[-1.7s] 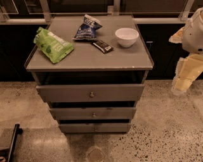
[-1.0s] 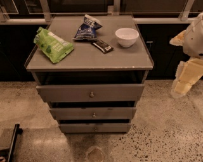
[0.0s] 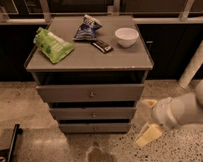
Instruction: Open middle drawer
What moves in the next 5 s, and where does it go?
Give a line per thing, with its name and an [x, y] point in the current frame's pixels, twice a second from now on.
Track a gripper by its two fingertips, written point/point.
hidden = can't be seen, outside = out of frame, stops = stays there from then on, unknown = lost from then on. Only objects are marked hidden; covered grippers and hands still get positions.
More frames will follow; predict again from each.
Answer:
robot gripper: [142, 102]/[137, 145] [126, 121]/[117, 156] [118, 130]/[111, 155] [115, 134]/[112, 148] [112, 138]/[113, 140] [112, 128]/[113, 130] [111, 118]/[112, 120] [111, 118]/[112, 119] [113, 115]/[113, 117] [118, 109]/[116, 111] [121, 103]/[119, 105]

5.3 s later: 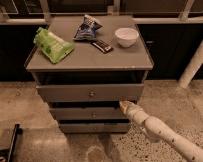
robot gripper: [121, 101]/[120, 103] [122, 102]/[120, 103] [122, 104]/[121, 105] [121, 102]/[119, 104] [120, 101]/[118, 102] [120, 101]/[118, 103] [120, 102]/[118, 103] [119, 102]/[118, 104] [120, 103]/[119, 104] [120, 103]/[119, 105] [119, 104]/[118, 106]

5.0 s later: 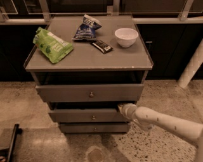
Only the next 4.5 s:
gray drawer with metal knob: [93, 113] [92, 116] [92, 118] [92, 120] [92, 120] [92, 122] stops
robot gripper: [119, 104]/[118, 106] [118, 107]/[117, 109] [118, 110]/[116, 112] [117, 113]/[116, 115] [116, 114]/[115, 116] [113, 118]/[113, 120] [113, 120]/[112, 121] [115, 122]/[114, 124] [119, 125]/[117, 128] [119, 128]/[117, 131]

